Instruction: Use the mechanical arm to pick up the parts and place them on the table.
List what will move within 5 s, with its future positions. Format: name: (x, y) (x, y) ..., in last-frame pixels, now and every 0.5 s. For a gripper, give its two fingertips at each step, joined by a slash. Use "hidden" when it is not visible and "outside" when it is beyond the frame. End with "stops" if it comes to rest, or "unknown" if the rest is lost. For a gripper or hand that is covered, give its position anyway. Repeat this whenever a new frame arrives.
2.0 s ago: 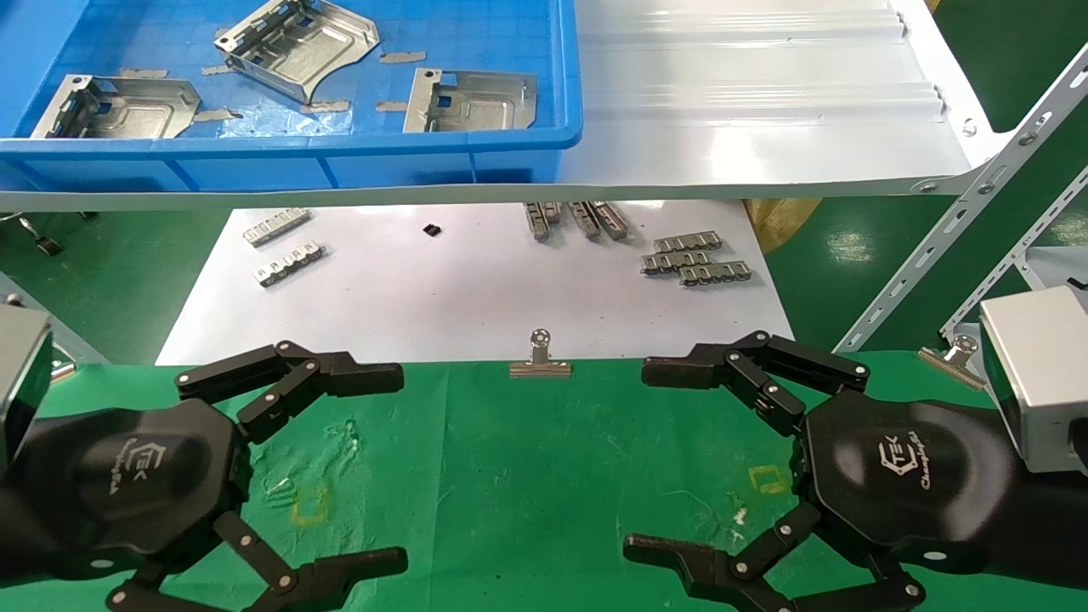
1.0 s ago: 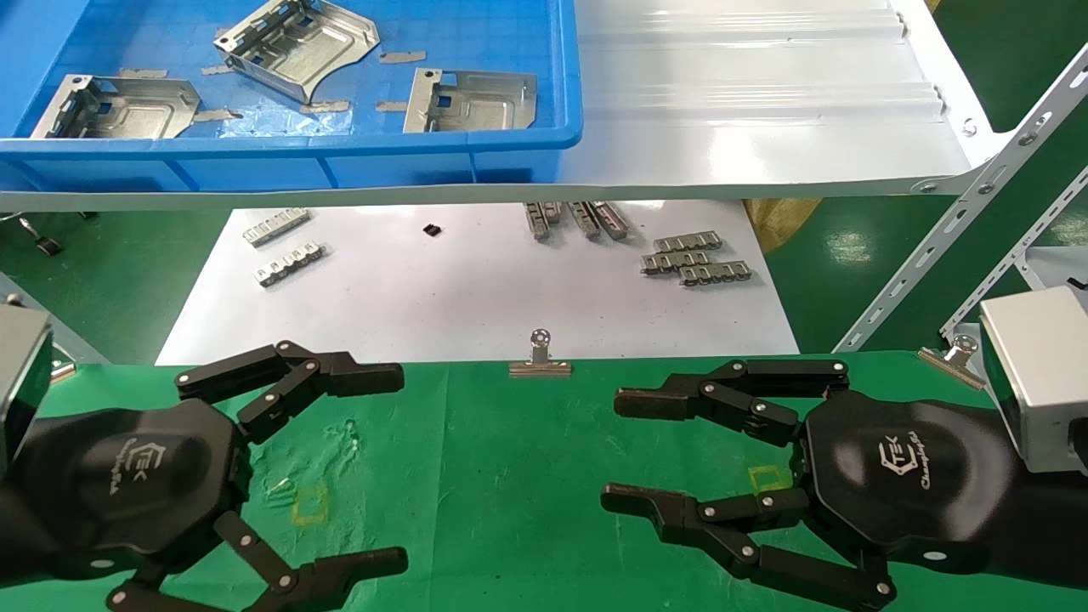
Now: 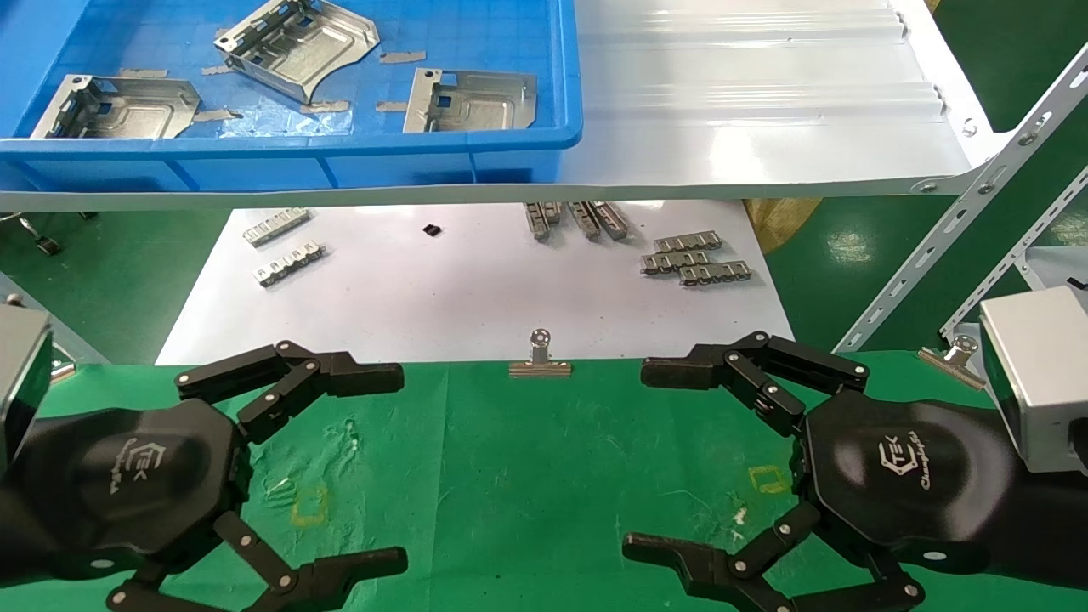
stamped metal bracket: (297, 44) (297, 44) (297, 44) (297, 44) (297, 44) (297, 44) (297, 44) (297, 44) (299, 43) (290, 34) (324, 48)
robot's left gripper: (400, 541)/(398, 392) (400, 541)/(398, 392) (400, 541)/(398, 392) (400, 541)/(398, 392) (400, 540)/(398, 391) (420, 289)/(395, 170) outside outside (278, 6)/outside outside outside
robot's right gripper: (688, 517)/(690, 391) (694, 526)/(695, 386) (693, 524)/(694, 387) (682, 507)/(684, 397) (668, 473)/(670, 421) (665, 452)/(666, 440) (665, 449)/(666, 442) (665, 451)/(666, 441) (667, 468)/(669, 426) (679, 501)/(681, 401) (691, 521)/(692, 389)

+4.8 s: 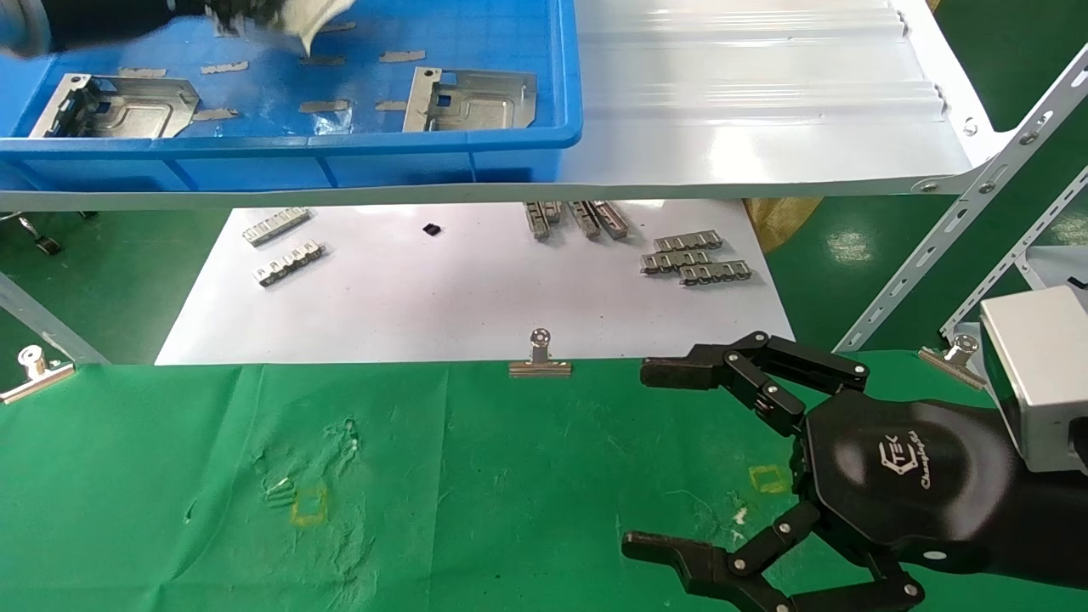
stamped metal bracket: (286, 5) (381, 113) (396, 275) (318, 450) (303, 500) (313, 508) stops
robot's left gripper: outside outside (420, 218)/(419, 203) (338, 408)/(340, 397) (335, 463)/(339, 451) (328, 453)/(331, 429) (325, 451)/(322, 401) (355, 453)/(348, 379) (384, 449)/(374, 362) (399, 461)/(388, 358) (401, 519)/(397, 382)

